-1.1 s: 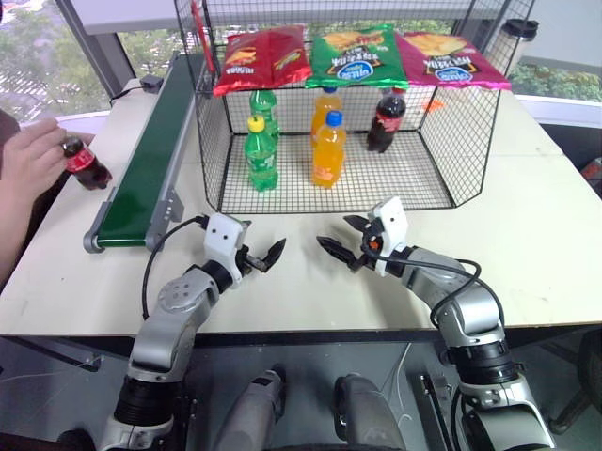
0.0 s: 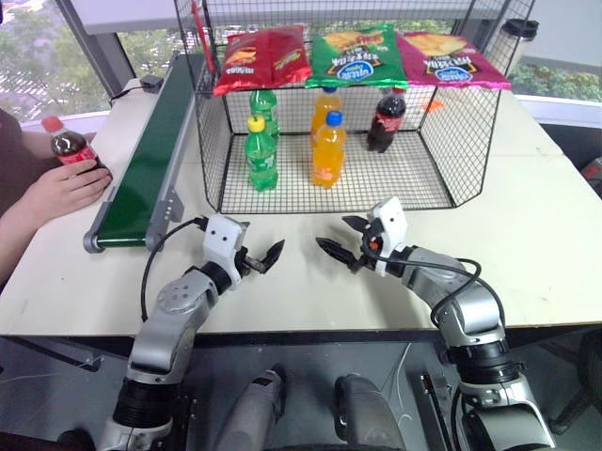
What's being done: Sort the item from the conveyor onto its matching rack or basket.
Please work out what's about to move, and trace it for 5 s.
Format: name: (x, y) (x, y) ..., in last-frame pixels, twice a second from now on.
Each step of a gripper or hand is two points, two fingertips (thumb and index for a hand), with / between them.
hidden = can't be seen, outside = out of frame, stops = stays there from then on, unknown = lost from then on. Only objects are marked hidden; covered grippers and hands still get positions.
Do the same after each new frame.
cola bottle with red cap: (76, 153) (120, 110) (164, 70) (160, 85) (146, 109) (129, 140) (112, 176) (160, 193) (244, 205) (305, 210) (315, 207)
left gripper: (250, 223)/(285, 239) (233, 215)/(273, 228) (200, 204)/(244, 213) (124, 198)/(172, 201) (88, 211)/(138, 210) (84, 203)/(134, 202) (97, 201)/(145, 202) (150, 208)/(193, 215) (231, 215)/(266, 233) (289, 217)/(321, 243) (298, 213)/(330, 241)
right gripper: (315, 238)/(341, 218) (311, 235)/(336, 210) (303, 234)/(325, 202) (287, 245)/(304, 202) (288, 252)/(303, 208) (287, 255)/(303, 211) (289, 255)/(305, 211) (290, 237)/(309, 196) (290, 208)/(313, 169) (291, 191)/(316, 153) (295, 184)/(315, 159)
human hand: (68, 162)/(96, 162) (113, 113)/(140, 113) (131, 78)/(153, 73) (24, 133)/(28, 112) outside outside outside outside outside outside outside

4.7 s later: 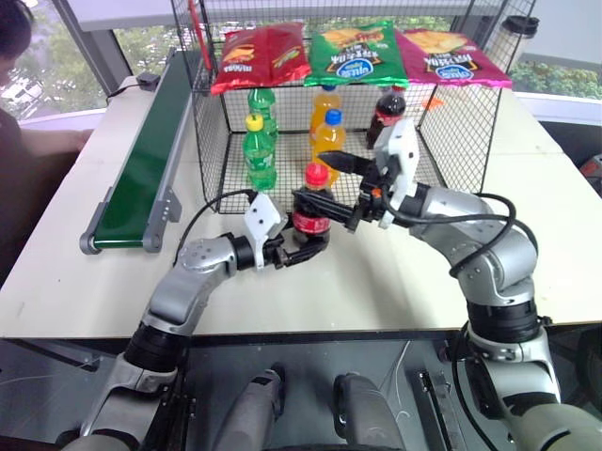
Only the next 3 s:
cola bottle with red cap: (312, 209) (317, 206) (319, 207) (373, 170) (395, 155) stops
left gripper: (295, 215)/(327, 242) (300, 212)/(332, 240) (305, 203)/(336, 239) (277, 211)/(308, 238) (265, 211)/(297, 234) stops
right gripper: (292, 191)/(317, 154) (297, 179)/(313, 162) (301, 181)/(316, 163) (364, 138)/(379, 126) (390, 121)/(407, 112) (387, 116)/(417, 108) (384, 133)/(420, 126)

